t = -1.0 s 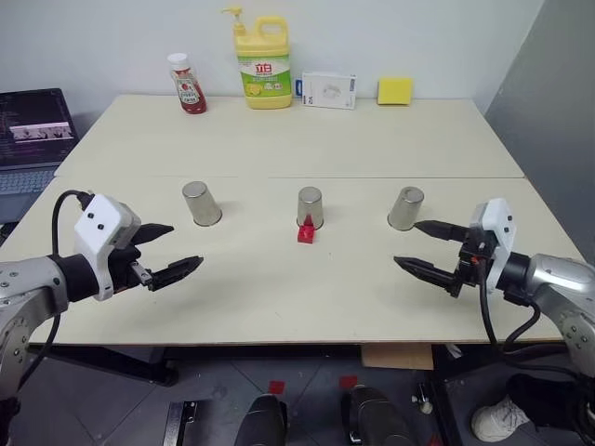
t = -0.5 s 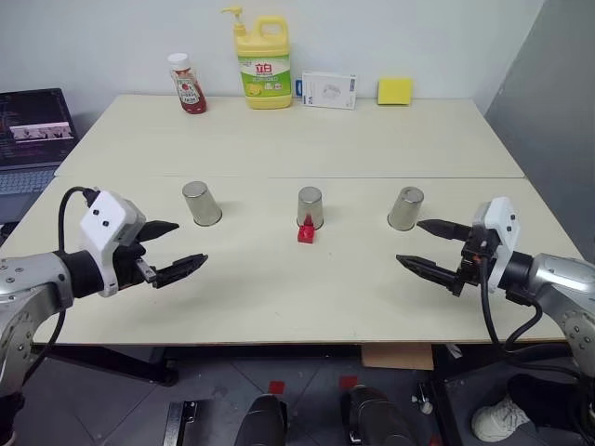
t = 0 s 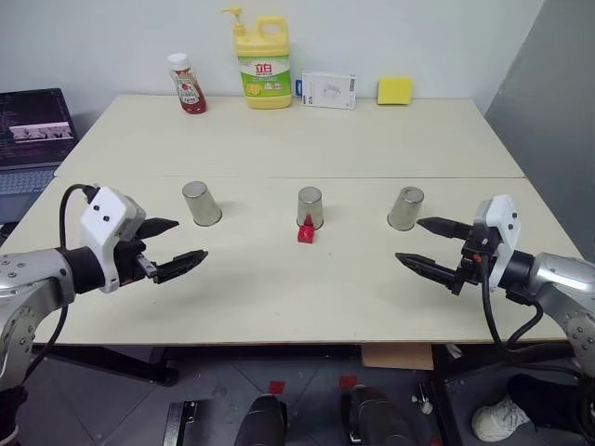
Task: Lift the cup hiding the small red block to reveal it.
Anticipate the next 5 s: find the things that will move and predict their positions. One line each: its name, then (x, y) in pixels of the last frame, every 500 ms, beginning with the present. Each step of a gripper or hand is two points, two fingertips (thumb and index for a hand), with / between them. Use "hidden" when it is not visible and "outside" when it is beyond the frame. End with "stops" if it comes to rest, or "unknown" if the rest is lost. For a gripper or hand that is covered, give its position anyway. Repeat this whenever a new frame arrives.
steel cup: (311, 208) (311, 208) (311, 208) (309, 204) (305, 188) (316, 191) (345, 200) (373, 208) (394, 213) (412, 216) (430, 218)
steel cup: (405, 208) (405, 208) (405, 208) (405, 208) (401, 210) (378, 215) (342, 212) (307, 210) (285, 208) stops
left gripper: (179, 223)/(208, 253) (178, 223)/(207, 252) (178, 223)/(207, 252) (178, 224)/(207, 253) (178, 224)/(207, 253) (183, 225)/(212, 255) (205, 228)/(230, 260) (227, 232)/(248, 266) (241, 233)/(260, 269) (244, 233)/(262, 269) (247, 232)/(264, 269)
right gripper: (416, 221)/(395, 255) (419, 227)/(400, 260) (420, 233)/(403, 268) (421, 234)/(404, 269) (421, 232)/(403, 267) (418, 231)/(401, 265) (412, 219)/(392, 246) (405, 207)/(384, 228) (403, 201)/(382, 214) (420, 201)/(398, 211) (438, 201)/(415, 208)
hand on the left: outside outside outside (429, 162)/(416, 155) (315, 194)/(297, 174) (322, 197)/(297, 192) outside outside outside outside outside

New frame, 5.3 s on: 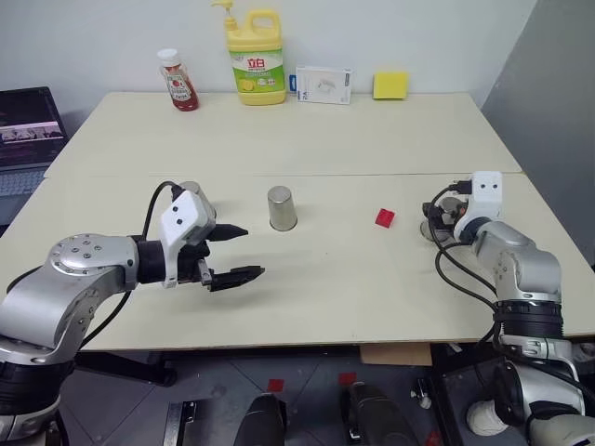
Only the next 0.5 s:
left gripper: (248, 232)/(265, 269) (209, 235)/(229, 271)
right gripper: (448, 202)/(425, 206) (445, 212)/(420, 236)

